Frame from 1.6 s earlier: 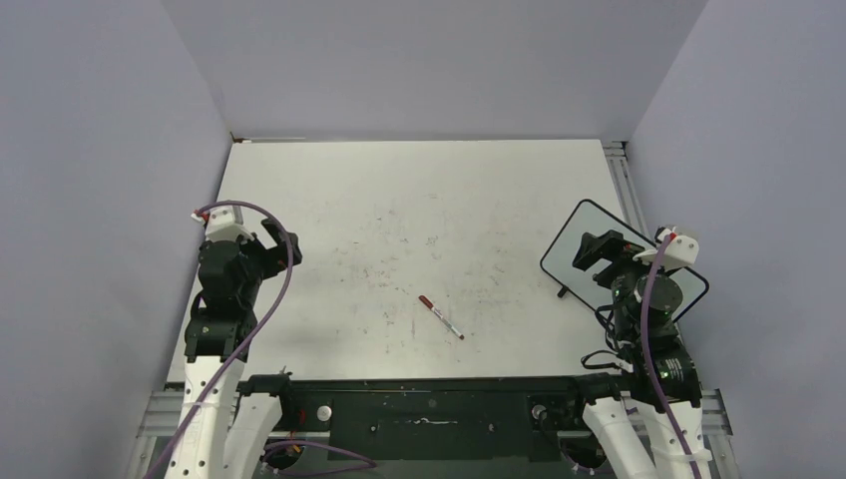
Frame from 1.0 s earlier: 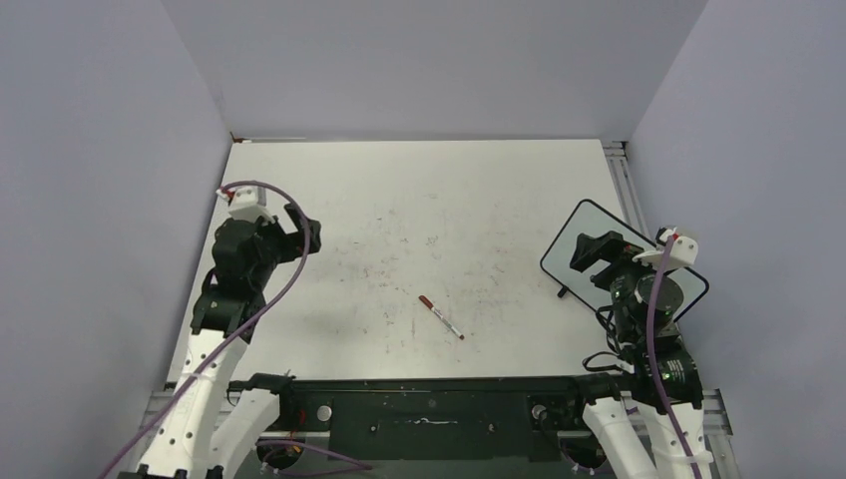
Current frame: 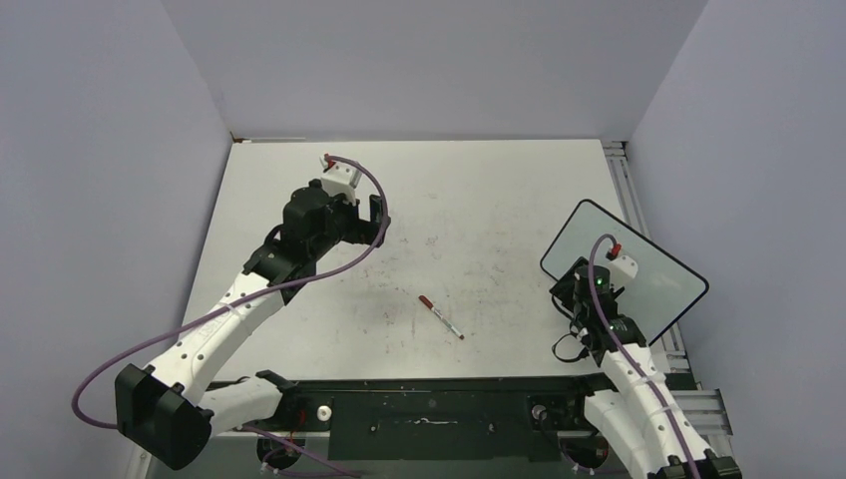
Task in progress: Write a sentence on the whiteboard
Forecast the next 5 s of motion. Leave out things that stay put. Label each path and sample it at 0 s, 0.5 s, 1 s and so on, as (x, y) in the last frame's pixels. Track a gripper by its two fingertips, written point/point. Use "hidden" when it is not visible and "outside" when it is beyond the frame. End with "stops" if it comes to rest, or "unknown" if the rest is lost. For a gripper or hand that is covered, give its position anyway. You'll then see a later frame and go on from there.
black-framed whiteboard: (623, 273) (623, 273) (623, 273) (623, 273) (623, 273) (613, 267) (574, 249) (511, 230) (451, 224) (418, 226) (418, 226)
robot's left gripper: (350, 206)/(389, 218) (355, 208)/(393, 221) (360, 211)/(398, 225) (366, 214)/(403, 228) (371, 219)/(407, 234) (374, 222)/(410, 237) (375, 223)/(410, 238) (335, 205)/(375, 212) (304, 197)/(345, 196) (298, 196)/(339, 195) (311, 197)/(352, 200)
robot's right gripper: (561, 282)/(581, 296) (556, 285)/(575, 298) (557, 288)/(572, 300) (557, 291)/(571, 300) (559, 289)/(567, 294) (557, 289)/(564, 293) (520, 280)/(528, 282) (472, 270)/(479, 270) (420, 272)/(426, 270) (390, 282)/(408, 276) (386, 287)/(418, 274)

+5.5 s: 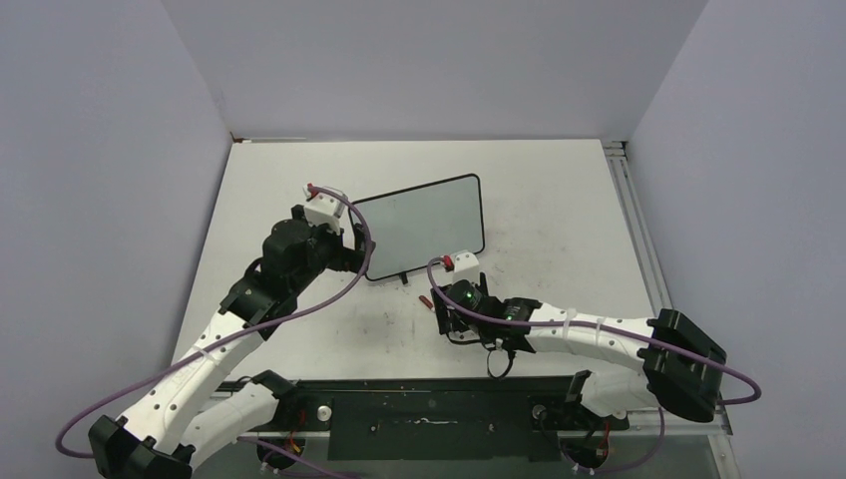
white marker pen: (442, 318) (442, 318) (442, 318) (448, 306) (454, 294) (448, 319) (445, 369) (444, 374) (444, 373) (443, 354) (441, 322)
red marker cap: (426, 302) (426, 302) (426, 302) (437, 288) (443, 276) (431, 291) hidden hidden hidden hidden hidden
robot's left gripper: (333, 228)/(373, 242) (333, 232)/(373, 246) (334, 233)/(374, 247) (338, 234)/(377, 250) (370, 254)/(399, 289) (405, 293)/(418, 339) (417, 329)/(420, 372) (418, 348)/(418, 375) (415, 354)/(415, 367) (411, 360)/(411, 367) (401, 331)/(403, 337)
robot's right gripper: (439, 315)/(465, 305) (444, 327)/(462, 320) (449, 329)/(460, 325) (448, 328)/(454, 326) (464, 301)/(470, 300) (458, 332)/(462, 330) (452, 379)/(455, 377) (450, 378)/(453, 376) (454, 378)/(456, 375) (451, 374)/(456, 368) (448, 327)/(469, 311)

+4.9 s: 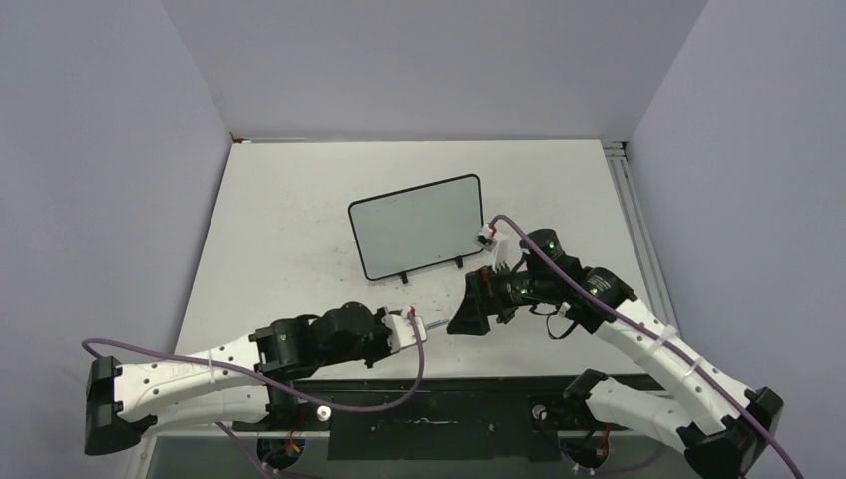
white marker pen: (442, 323) (434, 316) (428, 325) (426, 326) (425, 327) (426, 326) (433, 320) (439, 315) (450, 306) (470, 287) (490, 271)
robot's left gripper: (402, 334)/(404, 340) (402, 328)/(403, 334) (404, 332)/(405, 338) (404, 333)/(406, 339) (405, 334)/(406, 340) (411, 325)/(413, 331) (415, 321)/(417, 327) (418, 318)/(420, 324) (401, 318)/(404, 324) (413, 329)/(416, 333) (406, 333)/(411, 336)
robot's right gripper: (448, 330)/(469, 314) (436, 324)/(454, 309) (421, 333)/(430, 324) (420, 333)/(425, 327) (422, 331)/(424, 328) (431, 322)/(433, 319) (437, 320)/(439, 316) (442, 316)/(444, 312) (453, 312)/(455, 308) (478, 283)/(483, 280) (494, 276)/(499, 273)

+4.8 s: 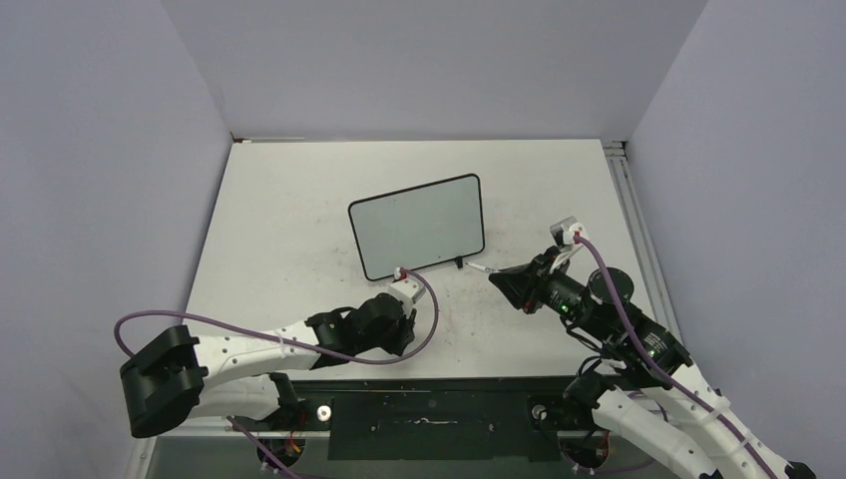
robot's left gripper: (408, 332)/(413, 335) (406, 334)/(411, 337) (399, 329)/(419, 339) (383, 284)/(414, 298) (333, 240)/(362, 244) (338, 217)/(357, 220) (353, 208)/(359, 210) (358, 209)/(360, 211) (360, 218)/(361, 219) (364, 225)/(365, 226) (356, 225)/(367, 231)

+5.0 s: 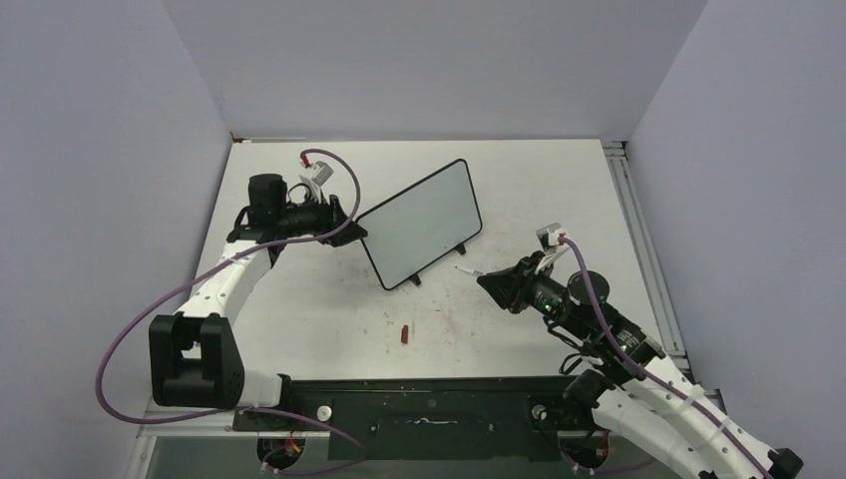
white marker pen: (476, 274) (444, 262) (412, 250) (394, 241) (390, 237) (389, 235) (387, 233) (386, 232) (388, 237) (392, 247) (393, 246)
robot's right gripper: (478, 278)/(483, 275) (429, 275)/(434, 272) (405, 250)/(410, 248) (391, 243)/(397, 240) (387, 242)/(393, 239) (388, 236)/(393, 234) (386, 234)/(392, 232) (384, 235)/(390, 233) (386, 236)/(391, 234) (390, 248)/(395, 246) (393, 253)/(398, 251)

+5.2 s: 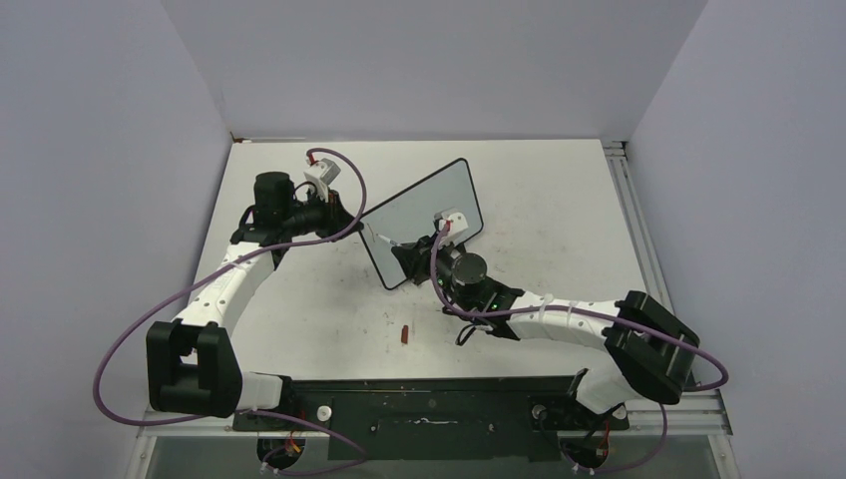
robot's right gripper: (394, 248)/(399, 245) (387, 241)/(393, 238) (385, 237)/(391, 235) (386, 234)/(391, 231) (387, 231)/(393, 229) (390, 230)/(396, 228) (394, 233)/(400, 231) (393, 239)/(399, 237) (391, 242)/(397, 240) (388, 245)/(394, 243) (387, 248)/(393, 246)

